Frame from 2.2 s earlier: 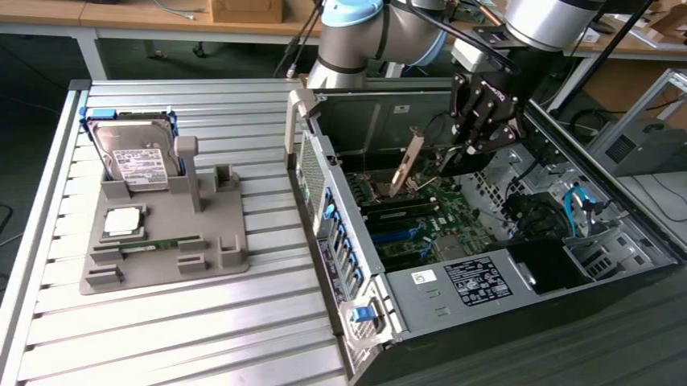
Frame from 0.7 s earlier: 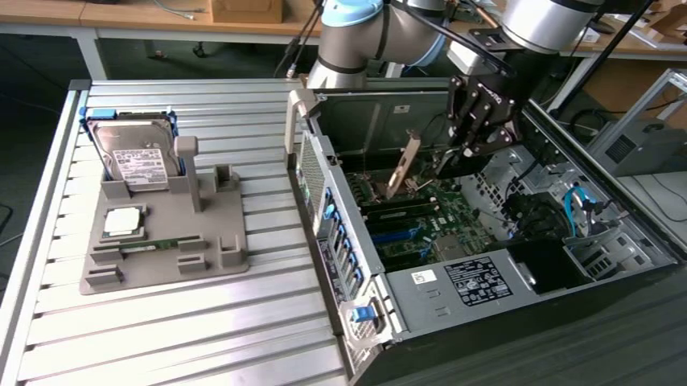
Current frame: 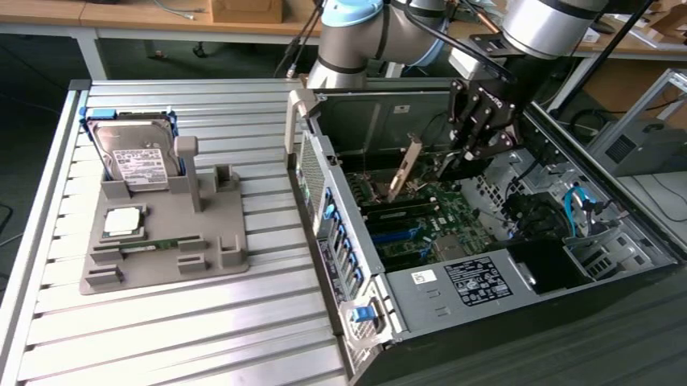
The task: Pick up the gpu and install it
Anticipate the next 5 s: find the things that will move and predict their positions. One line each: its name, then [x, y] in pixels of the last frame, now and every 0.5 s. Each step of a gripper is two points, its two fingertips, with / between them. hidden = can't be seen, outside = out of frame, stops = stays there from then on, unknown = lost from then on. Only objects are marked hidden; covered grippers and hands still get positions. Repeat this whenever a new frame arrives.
gripper: [451, 156]/[457, 165] [452, 157]/[458, 165] [452, 159]/[459, 167] [453, 160]/[459, 169] [453, 162]/[459, 170] [453, 163]/[460, 172] [454, 165]/[460, 173] [454, 166]/[461, 175] stops

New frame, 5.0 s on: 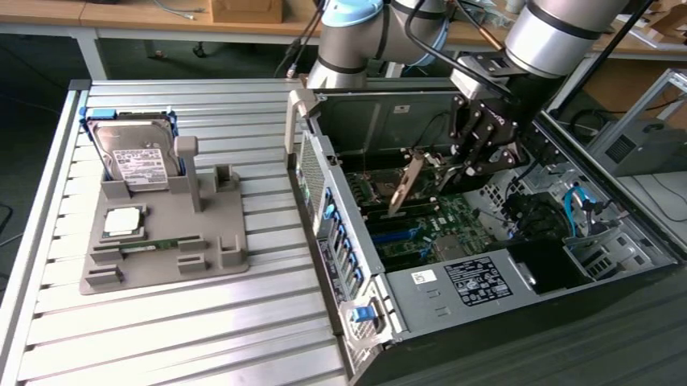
graphics card with black fan: [441, 179] [441, 181] [441, 182] [440, 183] [440, 185] [440, 186] [439, 188] [439, 189] [436, 191] stops
gripper: [452, 171]/[459, 179] [452, 172]/[458, 181] [451, 173]/[458, 182] [451, 174]/[457, 183] [450, 176]/[457, 185] [450, 177]/[456, 186] [449, 179]/[456, 187] [449, 181]/[455, 190] [447, 183]/[453, 192] stops

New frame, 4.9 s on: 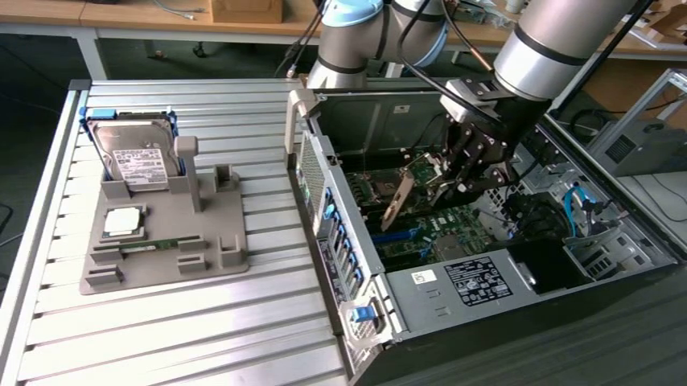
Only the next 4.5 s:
graphics card with black fan: [434, 193] [431, 194] [429, 195] [426, 196] [423, 197] [419, 198] [418, 197] [416, 196] stops
gripper: [445, 186]/[451, 195] [444, 187]/[450, 196] [443, 188]/[449, 197] [437, 190]/[443, 199] [434, 191]/[440, 200] [429, 193]/[435, 202] [429, 194]/[434, 203] [427, 195]/[432, 204] stops

